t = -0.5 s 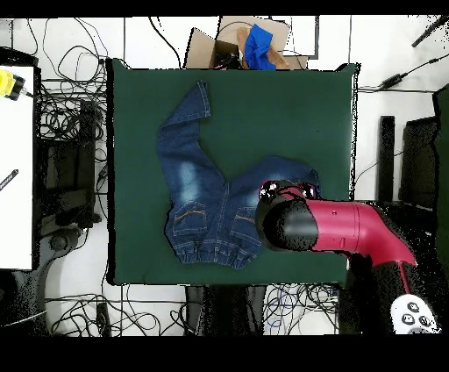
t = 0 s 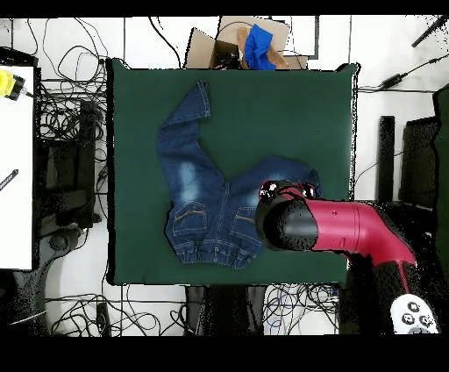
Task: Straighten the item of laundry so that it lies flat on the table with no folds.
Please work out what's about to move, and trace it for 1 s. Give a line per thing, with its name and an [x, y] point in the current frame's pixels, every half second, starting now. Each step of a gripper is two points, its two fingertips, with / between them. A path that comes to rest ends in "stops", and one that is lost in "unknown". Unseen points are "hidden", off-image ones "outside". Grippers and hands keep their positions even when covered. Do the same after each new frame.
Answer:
gripper: [279, 182]/[295, 183] [297, 175]/[312, 177] [303, 174]/[317, 176]

